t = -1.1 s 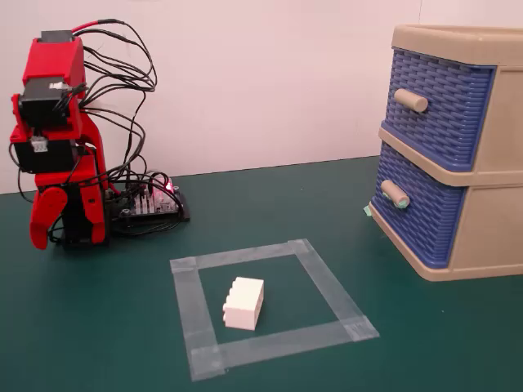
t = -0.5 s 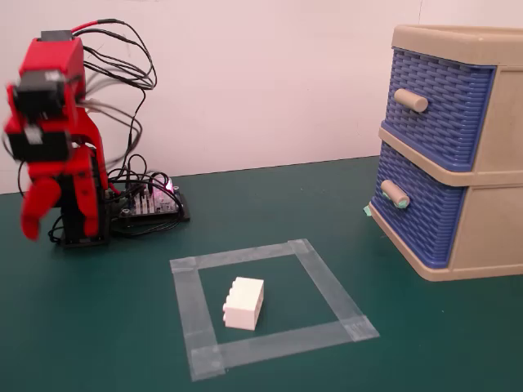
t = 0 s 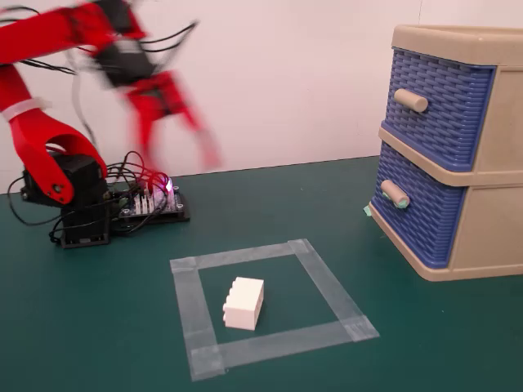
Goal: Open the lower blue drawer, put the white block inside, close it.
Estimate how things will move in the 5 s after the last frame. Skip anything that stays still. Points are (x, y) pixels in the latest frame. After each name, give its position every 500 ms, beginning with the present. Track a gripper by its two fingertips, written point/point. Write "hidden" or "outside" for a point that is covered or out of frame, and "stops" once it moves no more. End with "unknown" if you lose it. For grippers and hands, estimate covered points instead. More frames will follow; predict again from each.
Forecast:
white block: (244, 303) (244, 303) (244, 303) (244, 303) (244, 303) (244, 303) (244, 303) (244, 303) (269, 256) (300, 198) (331, 139)
blue drawer with green-marked handle: (461, 197) (461, 197) (461, 197) (461, 197) (415, 201) (377, 206) (373, 207) stops
red robot gripper: (215, 167)/(159, 188) (326, 169)/(305, 209) (387, 173)/(375, 217) (400, 179)/(392, 210) (349, 185)/(340, 208) (295, 176)/(281, 209) (278, 206)/(247, 235) (271, 269)/(216, 279) (293, 239)/(240, 250) (321, 185)/(279, 202) (350, 131)/(318, 155)

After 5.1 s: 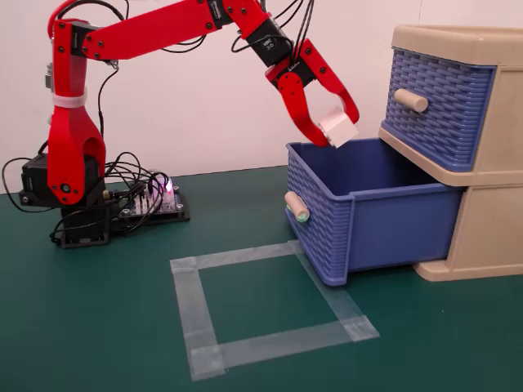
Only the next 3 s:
blue drawer with green-marked handle: (373, 207) (373, 207) (398, 204) (461, 197) stops
red robot gripper: (355, 120)/(325, 145) (316, 71)/(270, 109) (303, 159)/(252, 170) (401, 186)/(360, 211) (277, 164)/(217, 174) (128, 197)/(61, 204) (78, 236)/(17, 245)

